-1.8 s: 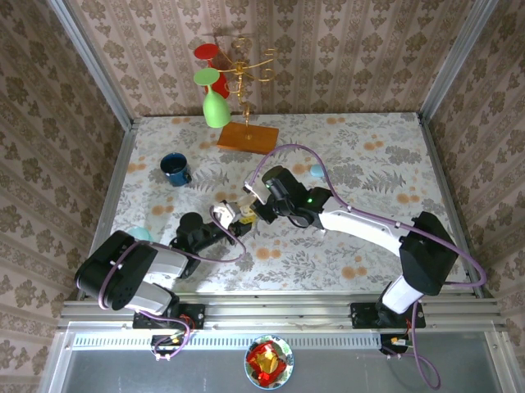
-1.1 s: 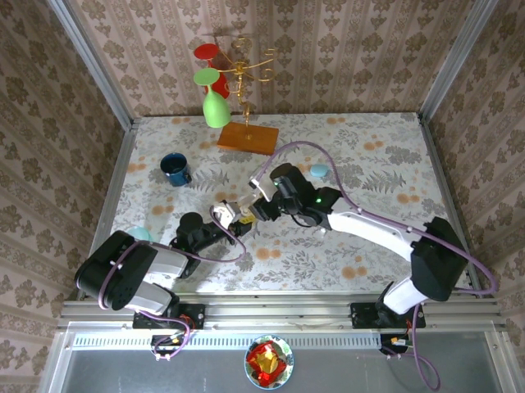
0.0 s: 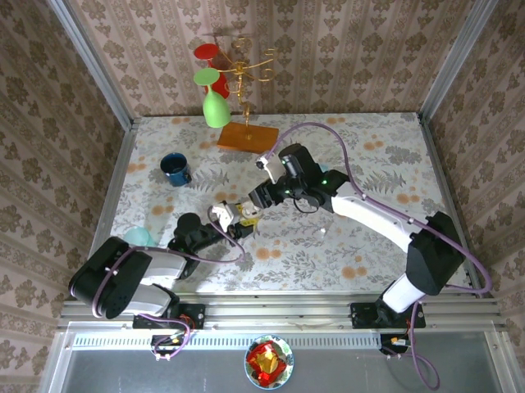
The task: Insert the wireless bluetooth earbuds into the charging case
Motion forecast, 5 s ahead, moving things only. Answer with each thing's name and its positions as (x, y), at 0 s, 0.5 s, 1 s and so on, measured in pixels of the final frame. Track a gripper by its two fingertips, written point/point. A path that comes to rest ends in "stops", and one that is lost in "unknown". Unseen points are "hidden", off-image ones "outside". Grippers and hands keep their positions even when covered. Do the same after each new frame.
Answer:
white oval case: (249, 208) (249, 196) (252, 188) (255, 185) (275, 183) (303, 197) (311, 204) hidden hidden hidden hidden
robot's left gripper: (253, 209)/(258, 217) (249, 199)/(255, 207) (253, 183)/(259, 192) (257, 183)/(263, 192) (251, 181)/(266, 202) (234, 190)/(255, 209) (218, 189)/(243, 203) (196, 194)/(221, 198) (182, 199)/(207, 198) (174, 198)/(201, 196) (176, 200)/(202, 198)
robot's right gripper: (251, 195)/(263, 185) (268, 183)/(280, 182) (261, 184)/(266, 190) (259, 185)/(261, 188) (279, 182)/(281, 186) (308, 193)/(312, 196) (312, 204)/(324, 209) (274, 203)/(292, 193) (244, 227)/(255, 209) (242, 230)/(252, 213) (245, 227)/(252, 217)

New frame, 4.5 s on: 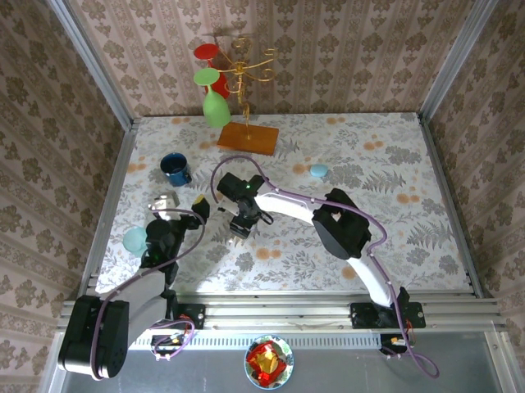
white earbud charging case: hidden hidden hidden hidden hidden hidden (274, 182) (274, 184) (274, 198) (277, 212) (277, 215)
robot's left gripper: (174, 198)/(201, 196) (176, 200)/(202, 198) (186, 197)/(212, 197) (231, 180)/(255, 191) (258, 176)/(277, 189) (271, 173)/(286, 185) (275, 175)/(283, 181) (277, 180)/(282, 184) (274, 200)/(277, 204) (279, 215)/(279, 219) (279, 216)/(280, 221)
robot's right gripper: (242, 230)/(252, 213) (245, 227)/(252, 217) (263, 202)/(274, 197) (281, 182)/(290, 186) (285, 176)/(290, 184) (279, 171)/(282, 179) (275, 173)/(278, 181) (277, 171)/(282, 182) (282, 180)/(296, 175) (281, 215)/(285, 202) (279, 217)/(281, 211)

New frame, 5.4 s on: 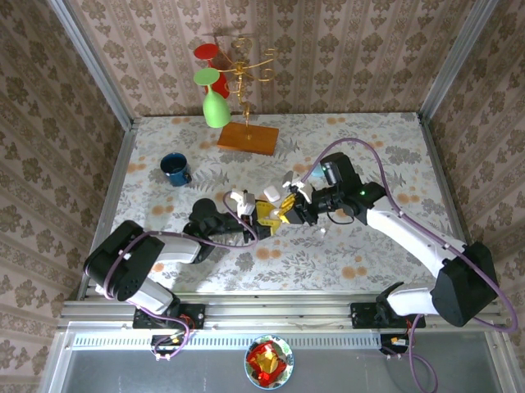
white earbud charging case: (276, 213) (274, 207) (273, 204) (274, 203) (274, 202) (273, 203) (268, 211) (266, 214) stops
robot's left gripper: (277, 211)/(280, 223) (275, 204)/(278, 216) (275, 206)/(277, 214) (277, 210)/(277, 211) (276, 207)/(277, 209) (275, 209)/(275, 212) (268, 215)/(269, 218) (265, 218)/(266, 221) stops
robot's right gripper: (280, 214)/(280, 210) (280, 205)/(281, 201) (278, 204)/(279, 200) (278, 205)/(279, 200) (277, 197)/(283, 186) (287, 181)/(297, 173) (317, 196)/(332, 197) (322, 217)/(333, 218) (322, 225)/(330, 226) (322, 229)/(328, 230) (321, 230)/(328, 230)

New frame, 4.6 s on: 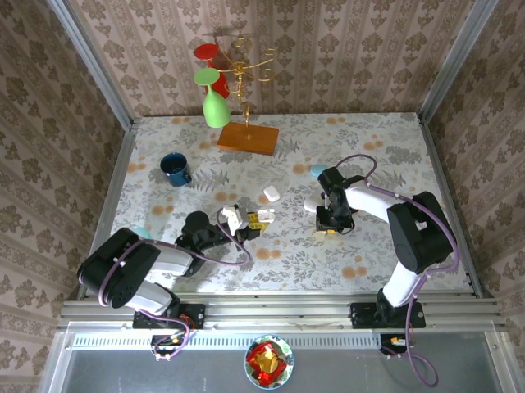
robot's right gripper: (322, 230)/(328, 230) (320, 229)/(327, 230) (320, 228)/(326, 229) (320, 225)/(323, 225) (306, 210)/(309, 209) (286, 206)/(289, 204) (270, 209)/(273, 206) (267, 210)/(269, 207) (265, 209)/(268, 206) (262, 212)/(270, 205) (269, 203)/(280, 194)

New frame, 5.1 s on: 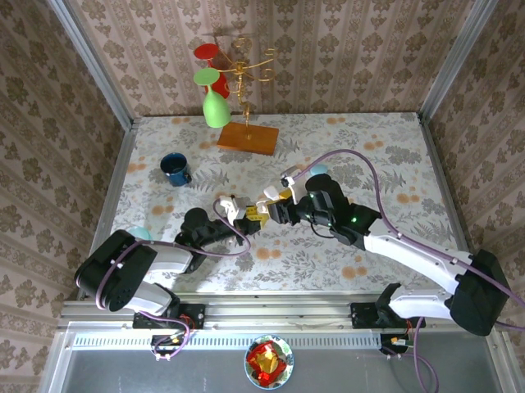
white earbud charging case: (264, 207) (263, 207) (263, 207) (255, 196) (226, 187) (195, 172) (187, 171) stops
white earbud: hidden hidden hidden (258, 197) (228, 188) (198, 173) (189, 171) stops
robot's left gripper: (266, 212)/(267, 215) (265, 212)/(266, 214) (265, 212)/(266, 215) (255, 202)/(257, 204) (228, 193)/(231, 194) (202, 179)/(204, 179) (192, 178)/(194, 178) stops
robot's right gripper: (268, 204)/(280, 196) (264, 206)/(276, 197) (264, 205)/(277, 196) (279, 197)/(292, 191) (258, 219)/(270, 215) (228, 225)/(236, 224) (222, 232)/(230, 230) (228, 243)/(237, 239) (231, 243)/(238, 239) (245, 240)/(249, 238) (289, 235)/(294, 234)

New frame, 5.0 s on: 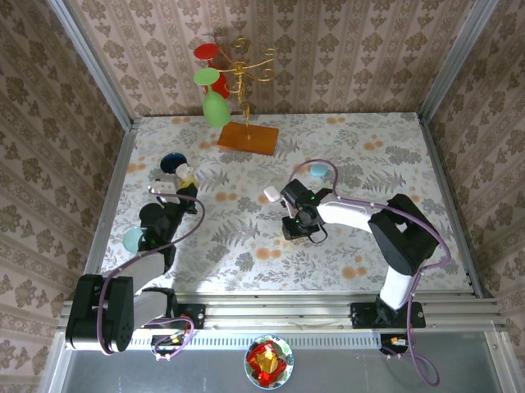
white earbud charging case: (184, 170) (186, 175) (185, 177) (185, 177) (185, 177) (185, 177) (192, 179) (217, 186) (248, 192) (256, 191) (262, 190)
white earbud: (186, 171) (188, 176) (187, 178) (187, 178) (187, 178) (188, 178) (194, 180) (220, 187) (250, 194) (258, 193) (264, 192)
robot's left gripper: (189, 178)/(192, 178) (192, 182)/(195, 182) (190, 184)/(193, 185) (190, 185)/(193, 185) (190, 185)/(192, 185) (190, 185)/(193, 185) (194, 186)/(197, 186) (219, 192)/(221, 193) (251, 197)/(254, 199) (261, 197)/(263, 199) (262, 195)/(265, 198)
robot's right gripper: (288, 235)/(294, 234) (293, 235)/(305, 230) (293, 237)/(301, 229) (295, 237)/(301, 230) (296, 237)/(301, 231) (296, 237)/(300, 233) (296, 223)/(301, 220) (284, 201)/(289, 199) (278, 189)/(281, 187) (271, 188)/(275, 187) (268, 188)/(272, 187)

